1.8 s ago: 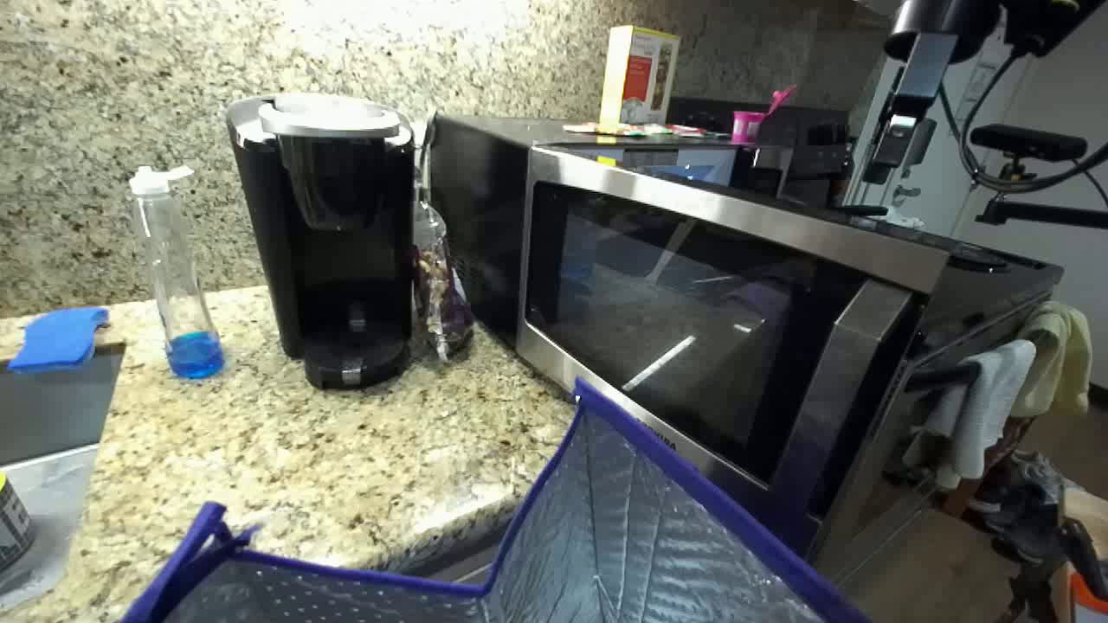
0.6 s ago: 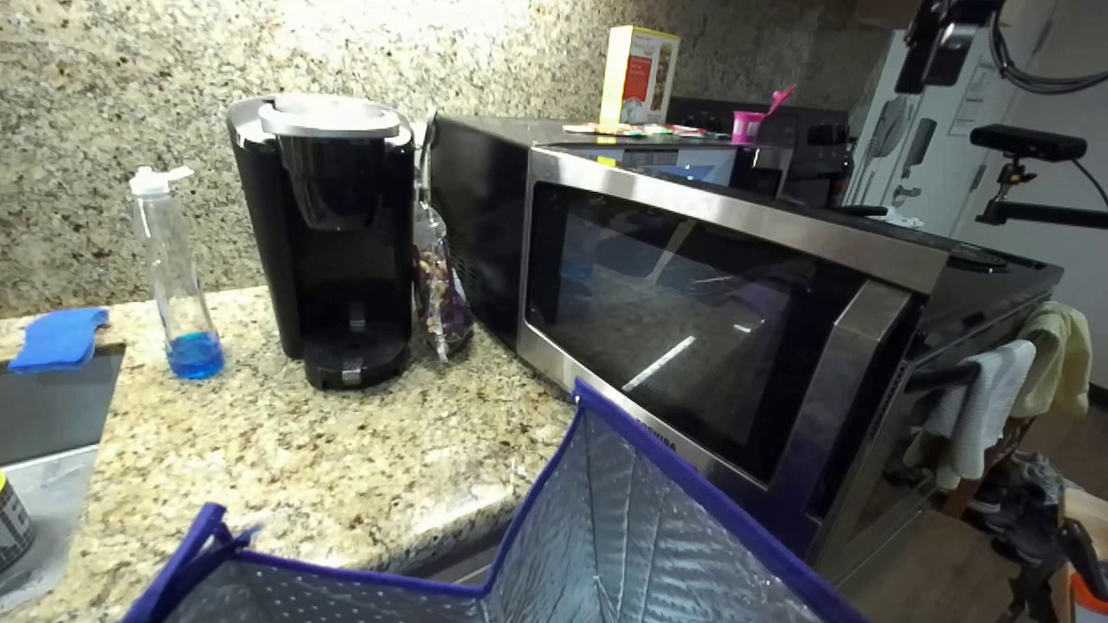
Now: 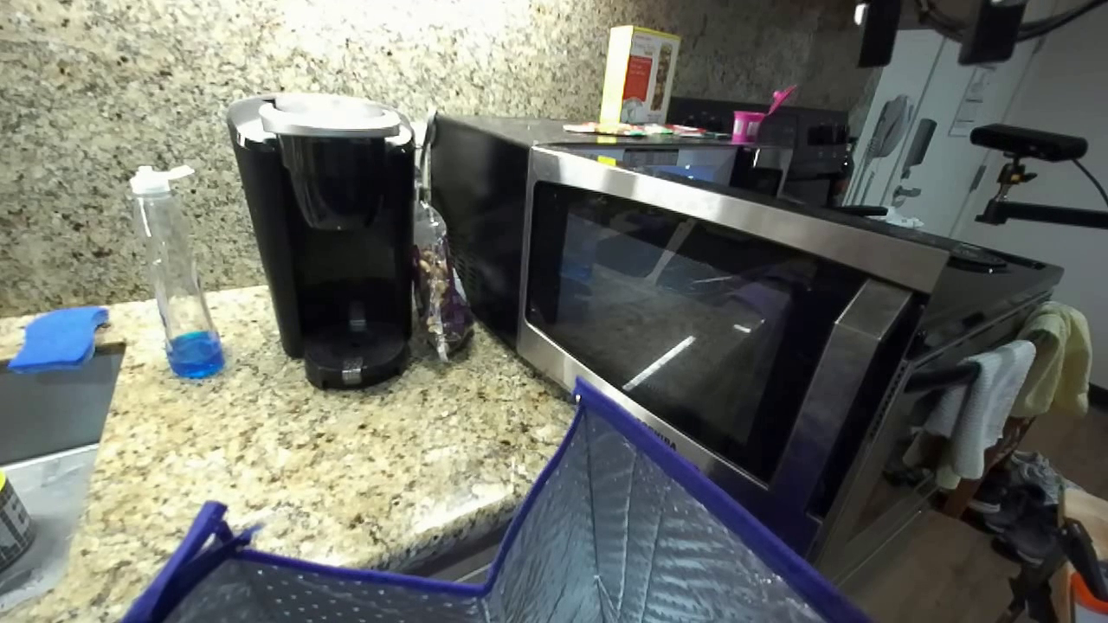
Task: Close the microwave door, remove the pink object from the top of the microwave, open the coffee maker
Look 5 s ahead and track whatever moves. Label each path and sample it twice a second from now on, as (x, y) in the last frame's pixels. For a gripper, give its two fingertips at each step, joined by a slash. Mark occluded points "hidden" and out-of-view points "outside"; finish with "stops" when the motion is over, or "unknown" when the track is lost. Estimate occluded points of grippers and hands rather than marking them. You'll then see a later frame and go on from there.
stainless steel microwave door: (706, 324) (706, 324) (706, 324) (706, 324) (707, 324) (717, 315) (722, 297) (713, 282) (702, 272) (691, 262) (684, 258)
gripper: (878, 66)/(975, 65) (809, 76)/(950, 75) (786, 87)/(929, 87) (709, 139)/(842, 152) (709, 231)/(828, 253) (706, 264)/(792, 304) (758, 238)/(821, 292) (761, 235)/(821, 290) (795, 244)/(833, 292) (882, 220)/(898, 245) (894, 229)/(882, 256)

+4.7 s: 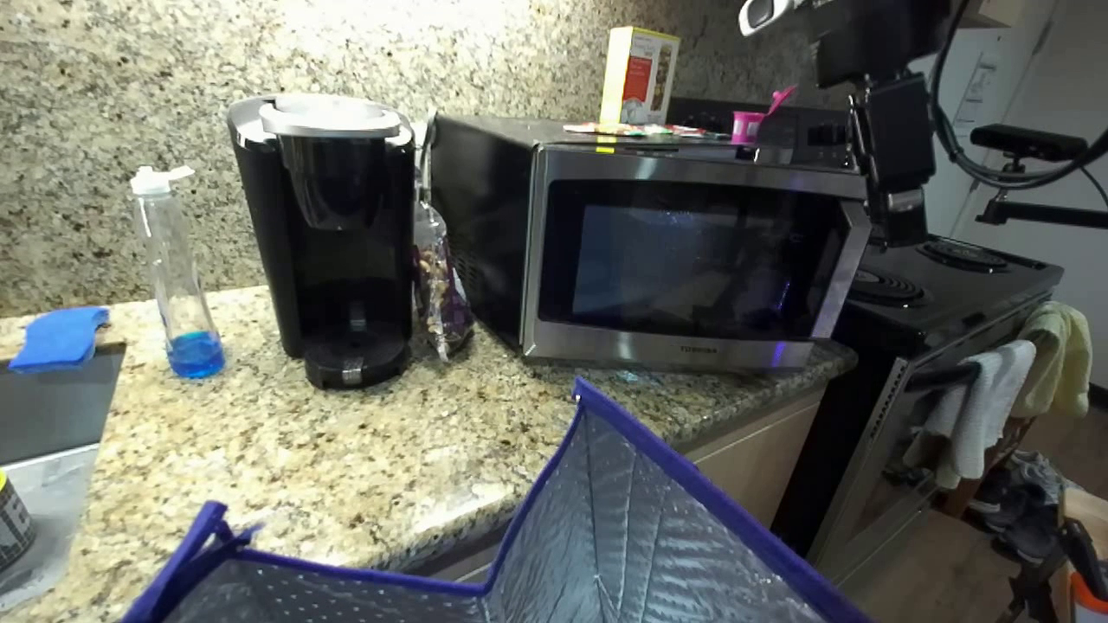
stainless steel microwave door: (687, 260) (682, 257) (677, 253) (674, 251) (673, 251) (673, 251) (667, 248) (658, 243) stops
gripper: (889, 219)/(905, 245) (887, 230)/(857, 255) (878, 210)/(815, 226) (891, 166)/(833, 182) (888, 171)/(827, 187) (844, 177)/(777, 188) (797, 185)/(733, 188) (784, 175)/(723, 179) (775, 160)/(722, 171) (773, 162)/(723, 171) (762, 155)/(716, 169)

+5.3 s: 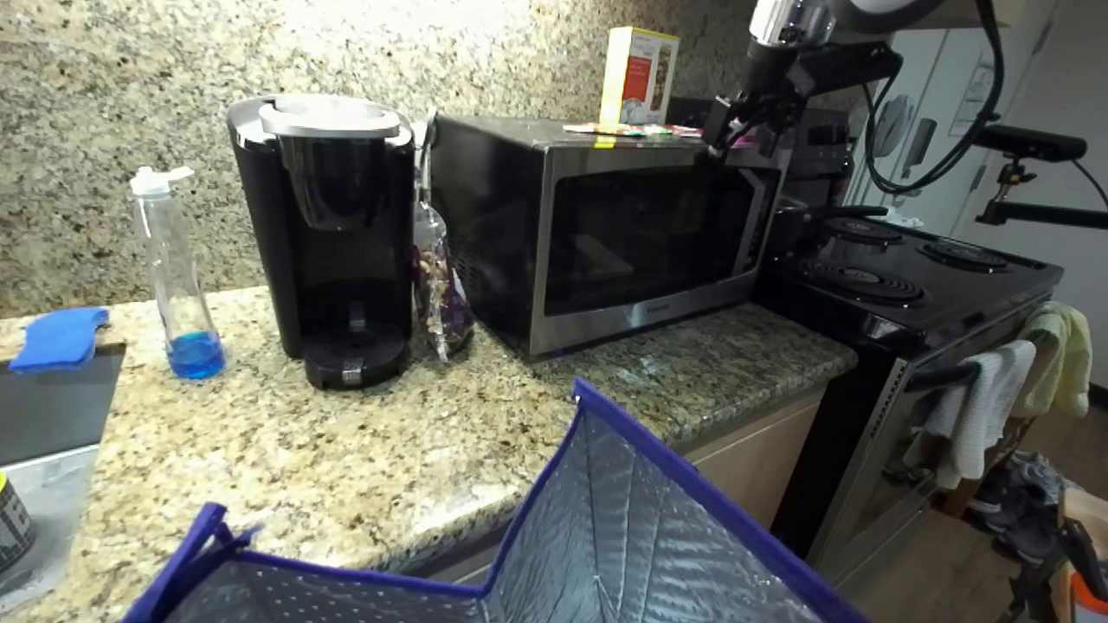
gripper: (763, 156)/(716, 169) (770, 141)/(724, 156) (799, 103)/(751, 117) (832, 84)/(782, 95) (829, 86)/(780, 98) (820, 37)/(772, 65) (777, 35)/(744, 70) (736, 70)/(713, 99) (756, 89)/(732, 114) (753, 103)/(728, 122) (750, 109)/(725, 129)

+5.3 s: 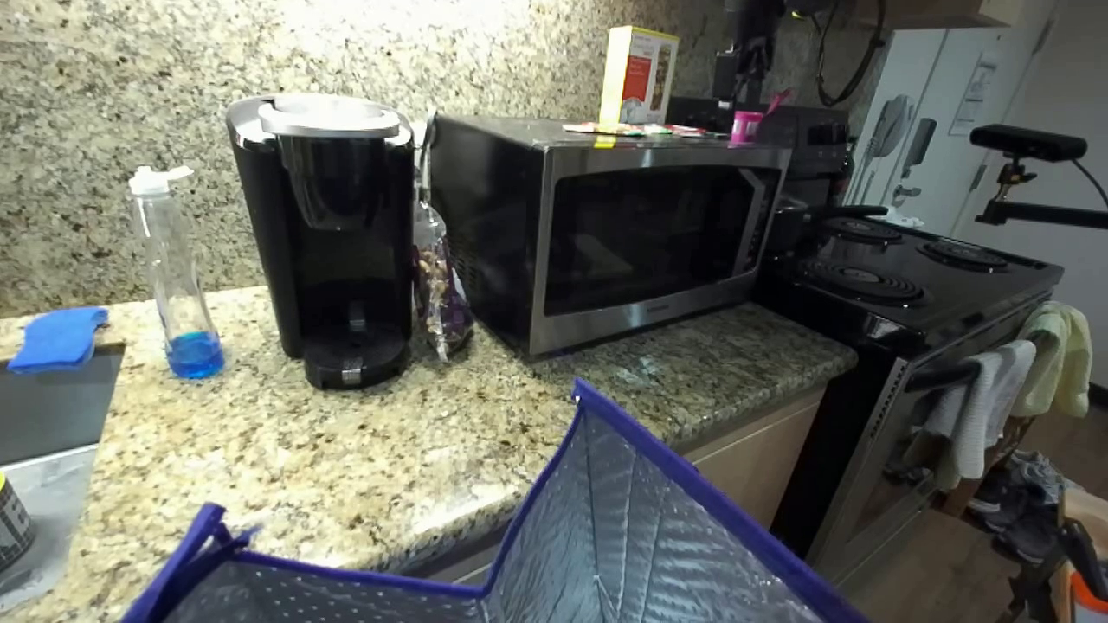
pink reusable coffee pod: (755, 121) (752, 113) (753, 111) (740, 120) (729, 124) (727, 125) (727, 124) (719, 116) (686, 82) (644, 72) (584, 80)
gripper: (752, 105)/(727, 124) (733, 116)/(717, 128) (737, 115)/(717, 129) (739, 108)/(718, 123) (738, 105)/(717, 120) (754, 110)/(729, 124) (758, 121)/(739, 131) (754, 122)/(742, 129) (718, 87)/(706, 93) (670, 77)/(659, 84) (664, 79)/(652, 86)

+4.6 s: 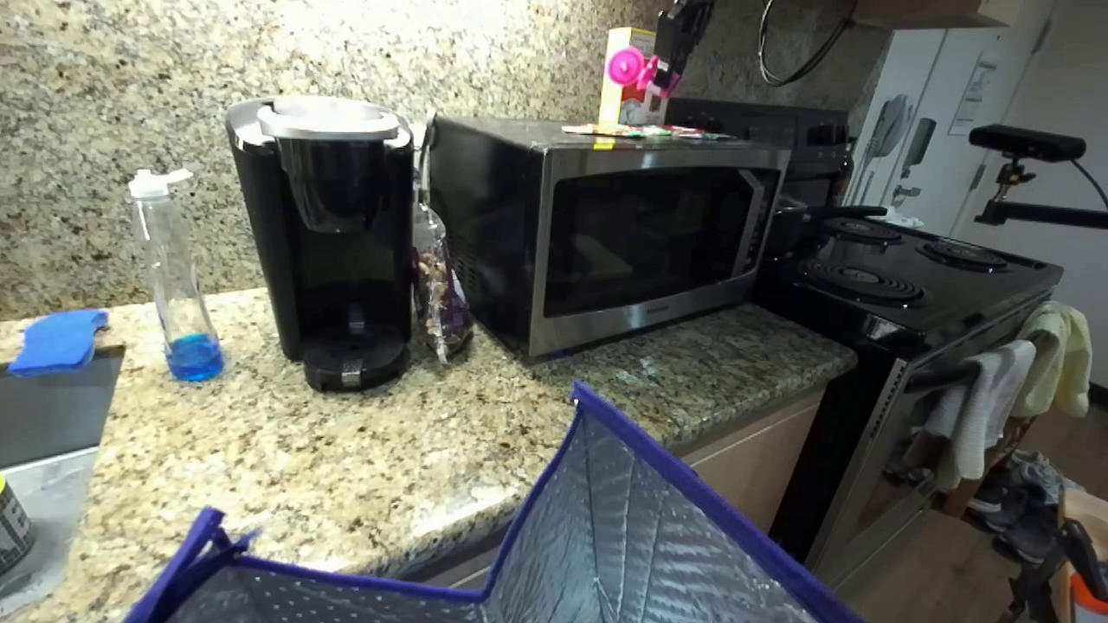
pink reusable coffee pod: (642, 73) (569, 82) (491, 91) (428, 90) (434, 76) (462, 106) (451, 179) (453, 191) stops
gripper: (674, 77)/(662, 85) (647, 80)/(636, 88) (514, 101)/(501, 111) (466, 106)/(449, 115) (466, 92)/(444, 98) (500, 119)/(475, 119) (517, 121)/(490, 117) (542, 124)/(488, 121) (577, 76)/(511, 100) outside/(499, 38) (527, 19)/(461, 52)

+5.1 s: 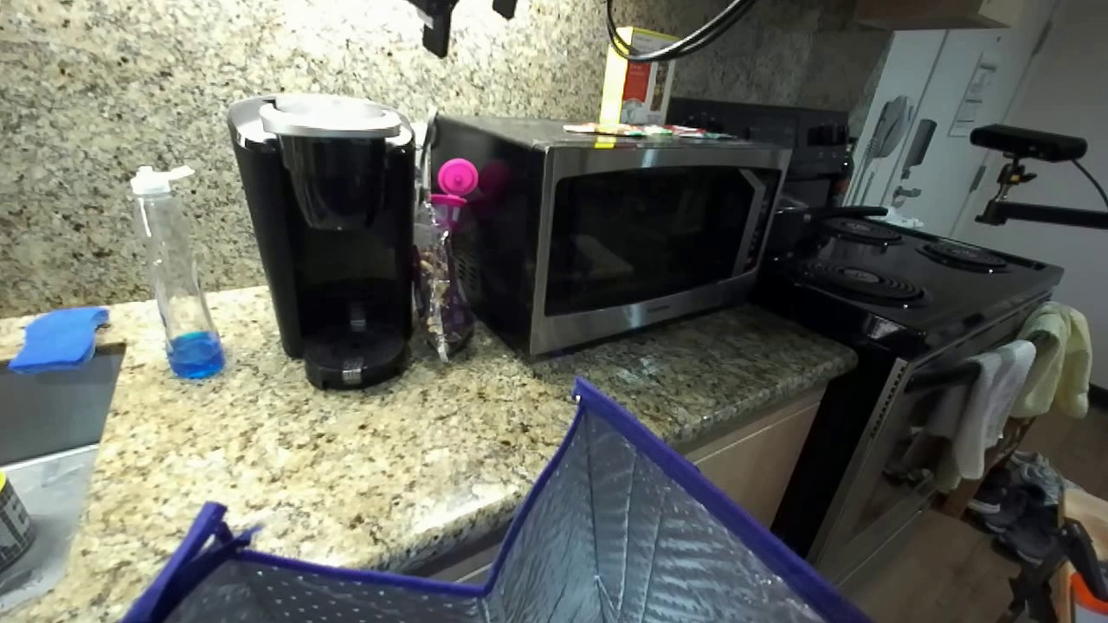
gripper: (504, 14)/(440, 48) (421, 68)/(381, 124) (381, 123)/(360, 191) (391, 115)/(380, 188) (335, 112)/(342, 194) (336, 141)/(341, 217) (334, 146)/(338, 220) (349, 99)/(356, 178) (360, 50)/(367, 132) (364, 49)/(364, 130) (356, 74)/(350, 152)

